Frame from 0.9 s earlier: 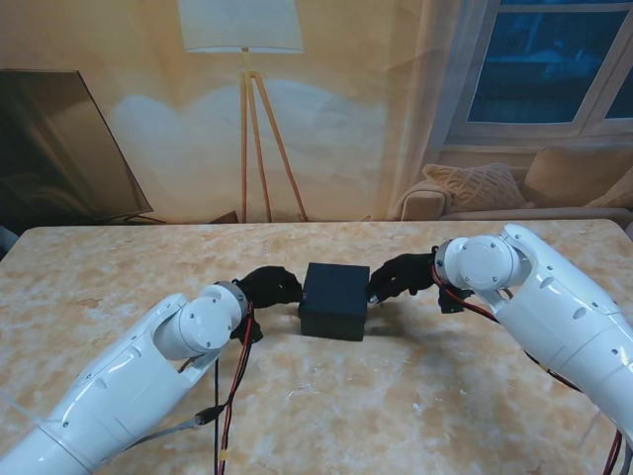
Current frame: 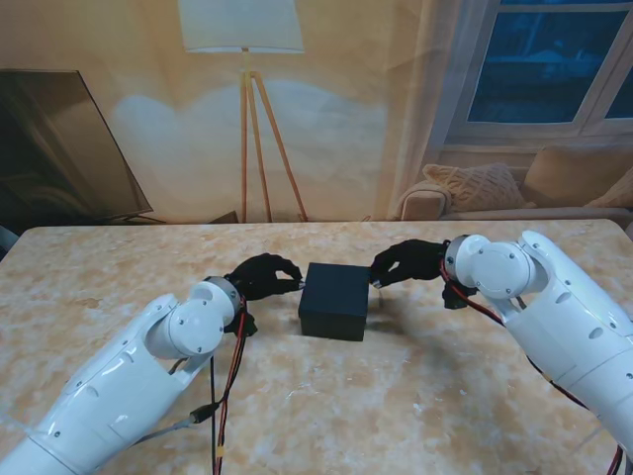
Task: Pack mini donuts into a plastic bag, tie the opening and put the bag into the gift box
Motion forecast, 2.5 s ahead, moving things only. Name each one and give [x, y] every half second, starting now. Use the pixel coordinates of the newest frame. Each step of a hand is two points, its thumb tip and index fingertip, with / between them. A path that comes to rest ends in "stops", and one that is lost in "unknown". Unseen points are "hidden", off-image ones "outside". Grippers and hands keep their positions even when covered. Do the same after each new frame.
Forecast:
left robot hand: [302, 285]/[301, 279] [310, 291]/[309, 282] [311, 296]/[311, 288] [312, 288]/[314, 280] [309, 304]/[311, 295] [306, 320]/[308, 311]
right robot hand: [376, 285]/[371, 278] [365, 297]/[361, 287] [364, 301]/[360, 291] [372, 291]/[367, 283] [378, 309]/[374, 301] [385, 327]/[380, 320]

